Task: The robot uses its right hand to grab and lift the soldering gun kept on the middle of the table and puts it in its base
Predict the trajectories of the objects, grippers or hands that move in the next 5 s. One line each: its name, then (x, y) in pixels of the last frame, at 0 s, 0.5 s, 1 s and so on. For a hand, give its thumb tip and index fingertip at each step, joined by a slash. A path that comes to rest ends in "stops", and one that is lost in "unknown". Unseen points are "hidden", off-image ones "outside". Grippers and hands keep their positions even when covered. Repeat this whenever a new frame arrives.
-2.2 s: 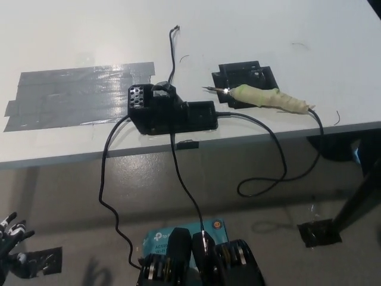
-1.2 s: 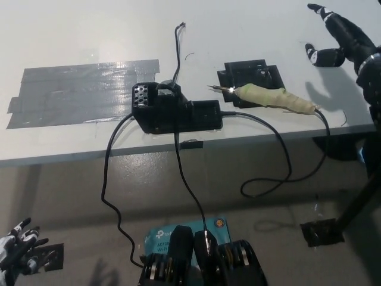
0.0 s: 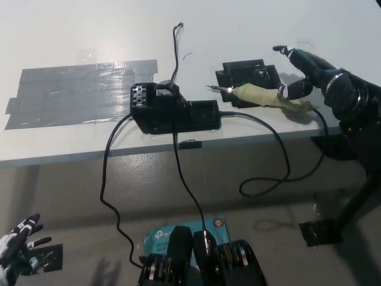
soldering iron with pale green taped handle: (268, 98) (268, 98) (268, 98) (268, 98) (268, 98) (264, 98) (266, 99) (266, 99) (267, 99) (270, 98) (278, 91)
left robot hand: (35, 264)/(51, 239) (36, 262)/(52, 237) (40, 262)/(56, 236) (44, 262)/(62, 235) (47, 261)/(66, 233) (51, 260)/(72, 233) (55, 262)/(76, 233) (59, 266)/(81, 233) (62, 270)/(86, 234) (64, 273)/(89, 237) (62, 273)/(87, 237)
right robot hand: (280, 89)/(273, 48) (273, 101)/(275, 66) (296, 115)/(289, 79) (276, 117)/(275, 86) (283, 113)/(281, 83) (279, 113)/(275, 88) (280, 115)/(276, 91) (280, 115)/(275, 90) (281, 115)/(275, 90) (283, 118)/(279, 92) (292, 112)/(291, 87)

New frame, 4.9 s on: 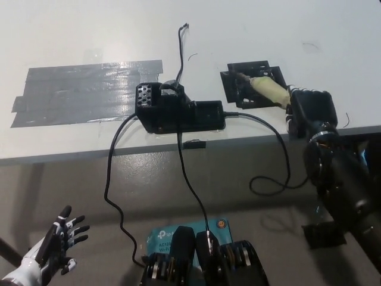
soldering iron with pale green taped handle: (276, 94) (285, 81) (287, 70) (277, 67) (246, 52) (231, 66) (230, 71) (241, 58) (242, 66) (234, 80) (235, 82)
left robot hand: (63, 274)/(88, 237) (60, 272)/(84, 237) (57, 272)/(81, 236) (55, 270)/(80, 234) (55, 270)/(79, 234) (55, 270)/(79, 234) (55, 270)/(79, 234) (56, 270)/(80, 234) (57, 270)/(81, 234) stops
right robot hand: (289, 116)/(289, 89) (302, 98)/(299, 79) (308, 85)/(299, 65) (300, 76)/(284, 58) (275, 59)/(254, 42) (260, 74)/(234, 55) (260, 78)/(233, 59) (269, 66)/(246, 47) (269, 74)/(248, 55) (263, 87)/(246, 67) (267, 90)/(247, 69)

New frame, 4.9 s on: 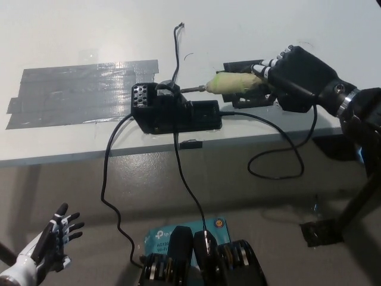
soldering iron with pale green taped handle: (237, 82) (228, 82) (224, 88) (212, 81) (202, 82) (198, 82) (192, 78) (190, 79) (190, 79) (204, 78) (204, 77)
left robot hand: (58, 270)/(82, 234) (60, 269)/(85, 233) (65, 270)/(91, 234) (67, 267)/(93, 231) (70, 265)/(96, 229) (74, 263)/(100, 228) (75, 261)/(101, 226) (76, 260)/(103, 225) (76, 260)/(103, 225) (73, 266)/(100, 231) (72, 274)/(99, 239)
right robot hand: (269, 89)/(249, 69) (257, 91)/(238, 70) (248, 97)/(231, 76) (237, 88)/(218, 68) (229, 88)/(209, 71) (224, 88)/(204, 69) (218, 82)/(196, 64) (217, 83)/(193, 65) (216, 90)/(186, 55) (198, 101)/(159, 48) (261, 116)/(230, 66)

